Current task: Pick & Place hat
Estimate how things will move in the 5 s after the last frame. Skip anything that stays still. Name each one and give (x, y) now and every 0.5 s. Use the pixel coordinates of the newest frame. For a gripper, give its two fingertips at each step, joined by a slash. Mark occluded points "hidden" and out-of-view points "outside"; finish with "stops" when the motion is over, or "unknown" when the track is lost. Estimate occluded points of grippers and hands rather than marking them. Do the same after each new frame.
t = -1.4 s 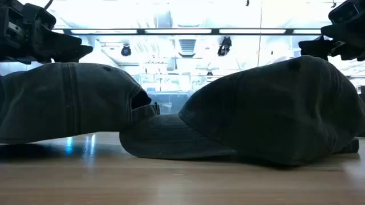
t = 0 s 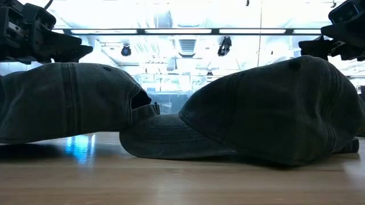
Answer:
robot's right gripper: (321, 30)/(301, 43) (305, 41)/(291, 42) (294, 4)/(286, 24) outside/(267, 3) outside outside outside outside outside outside outside

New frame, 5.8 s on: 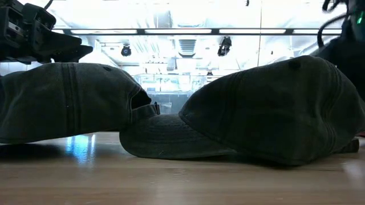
maroon baseball cap: hidden hidden (259, 20) (250, 39) (234, 69) hidden hidden hidden hidden hidden hidden
dark grey baseball cap: (66, 104) (63, 104) (59, 105) stops
robot's right gripper: outside outside outside (243, 22)/(243, 22) (229, 58)/(229, 58) (254, 89)/(254, 89) (249, 57)/(256, 62) (257, 14)/(257, 28) (270, 24)/(262, 44) (255, 26)/(235, 52) (220, 40)/(215, 61)

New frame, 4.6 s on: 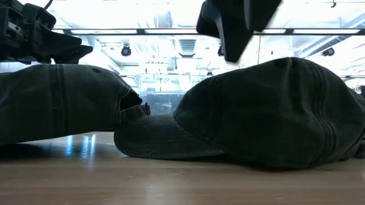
dark grey baseball cap: (253, 116) (253, 116) (227, 77) (201, 39) (175, 1) (167, 38) (167, 59) (169, 76) (171, 92) stops
dark grey baseball cap: (58, 105) (58, 105) (63, 112) (67, 120) (71, 127) stops
robot's left gripper: (89, 51)/(79, 45) (89, 51)/(79, 45) (89, 52)/(79, 46) (89, 52)/(79, 46) (89, 52)/(79, 46) (89, 52)/(79, 46) (89, 52)/(79, 46) (89, 52)/(79, 46) (89, 52)/(79, 46) (89, 52)/(79, 46) (88, 24)/(82, 7)
robot's right gripper: (254, 33)/(233, 61) (225, 34)/(218, 59) (258, 128)/(247, 124) (255, 75)/(255, 75) outside (164, 13)/(164, 13) (163, 77)/(163, 77) (166, 66)/(168, 68) (164, 26)/(170, 34) (158, 30)/(161, 40) (182, 22)/(186, 36)

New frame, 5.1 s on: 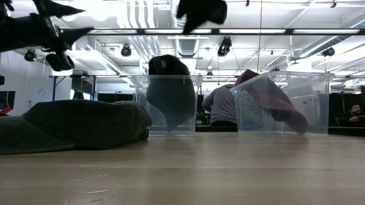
dark grey baseball cap: (71, 127) (71, 127) (71, 127) (71, 127) (71, 127) (79, 113) (119, 43) (150, 16) (162, 30) (161, 56) (154, 78)
robot's left gripper: (93, 29)/(88, 14) (89, 4)/outside (81, 32)/(69, 12) (75, 71)/(54, 64) (86, 99)/(67, 99) (79, 123)/(74, 124) (127, 10)/(127, 9) outside (168, 17)/(168, 17) (167, 33)/(167, 33) (166, 57)/(166, 57)
robot's right gripper: (179, 16)/(184, 31) (219, 8)/(226, 22) (243, 28)/(248, 38) (254, 35)/(257, 42) (252, 35)/(256, 42) (253, 36)/(256, 42) (249, 36)/(253, 42) (245, 36)/(250, 41) (241, 35)/(248, 40) stops

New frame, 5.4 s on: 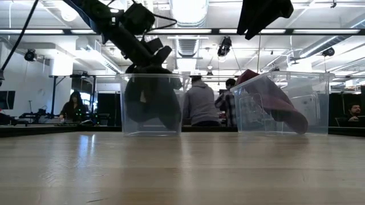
robot's left gripper: (166, 77)/(166, 77) (157, 70)/(160, 68) outside outside outside (90, 7)/outside (91, 35)/(84, 25) (91, 48)/(84, 38) (86, 31)/(78, 21) (84, 27)/(76, 16) (84, 27)/(76, 16)
robot's right gripper: (239, 35)/(246, 39) (239, 34)/(246, 39) (239, 2)/(245, 13) (281, 8)/(286, 19) outside (273, 4)/(269, 21) (272, 3)/(269, 17) outside/(271, 11) (282, 12)/(276, 24) (275, 39)/(274, 48) (275, 66)/(275, 74)

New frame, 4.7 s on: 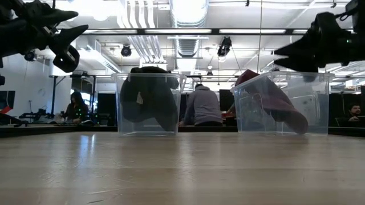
maroon baseball cap: (271, 101) (272, 101) (272, 101) (272, 101) (272, 101) (267, 100) (267, 100) (269, 100) (269, 100) (265, 100) (258, 101)
clear plastic bin: (282, 104) (282, 104) (282, 104) (282, 104) (282, 104) (277, 101) (277, 101) (281, 101) (281, 101) (275, 101) (266, 103)
robot's left gripper: (84, 27)/(76, 16) (84, 27)/(76, 17) (85, 45)/(77, 39) (92, 54)/(87, 50) stops
robot's right gripper: (274, 52)/(273, 60) (275, 66)/(275, 74) (275, 67)/(275, 75) (274, 65)/(274, 73) (274, 65)/(274, 73) (292, 32)/(283, 43) (315, 23)/(299, 35) (337, 22)/(314, 36) outside (354, 19)/(327, 37) (305, 19)/(293, 33)

